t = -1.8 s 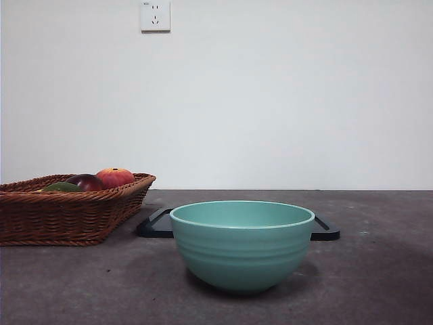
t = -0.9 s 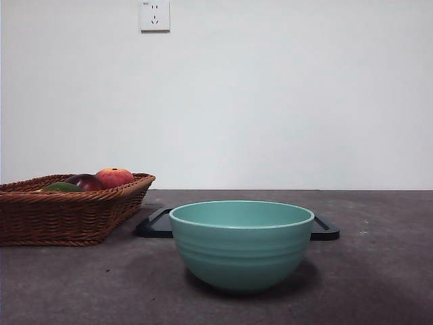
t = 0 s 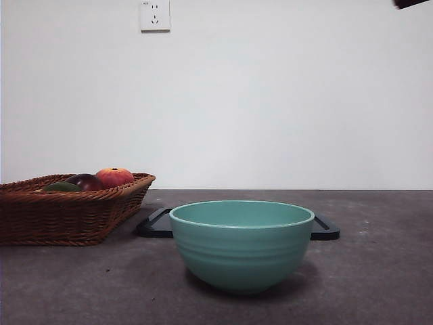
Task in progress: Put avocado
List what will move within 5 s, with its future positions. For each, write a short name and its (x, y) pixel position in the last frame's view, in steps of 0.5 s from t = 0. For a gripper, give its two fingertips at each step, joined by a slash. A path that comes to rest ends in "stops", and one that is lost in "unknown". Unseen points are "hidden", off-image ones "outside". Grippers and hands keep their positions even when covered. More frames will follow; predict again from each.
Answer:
green avocado: (60, 200) (60, 200) (60, 200) (60, 200) (60, 200) (60, 200) (55, 200) (60, 153) (108, 63) (204, 113) (246, 192)
left gripper: outside outside outside outside (0, 64)/(69, 55) (21, 153)/(90, 145) (30, 207)/(83, 203) (39, 164)/(88, 166) (88, 78)/(147, 77) (181, 128)/(246, 129) (223, 204)/(288, 216)
right gripper: (396, 6)/(432, 24) (409, 3)/(432, 20) (418, 1)/(432, 17) outside outside outside outside outside outside outside outside

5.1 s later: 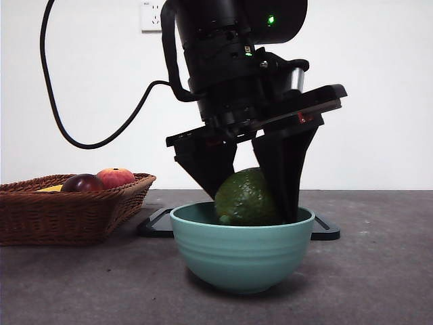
green avocado: (250, 202) (248, 225) (250, 240) (254, 242) (254, 242) (254, 242) (254, 242) (249, 242) (247, 218) (241, 190) (232, 182)
teal bowl: (242, 246) (245, 247) (247, 248) (247, 248) (247, 248) (247, 248) (247, 248) (247, 248) (243, 224) (235, 194) (227, 183)
left gripper: (227, 213)/(292, 226) (220, 232)/(296, 236) (219, 225)/(301, 222) (118, 88)/(196, 94) outside outside outside outside outside outside outside
right gripper: outside outside outside outside outside (405, 66)/(432, 95) (282, 173)/(347, 200) (275, 218)/(313, 232) (281, 204)/(303, 211) (276, 183)/(285, 185) (260, 178)/(265, 179)

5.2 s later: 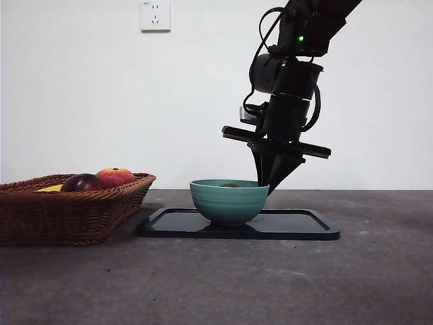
right gripper: (261, 196)/(266, 198) (270, 121)/(324, 122) (320, 24)/(385, 27) outside outside outside outside outside outside outside outside

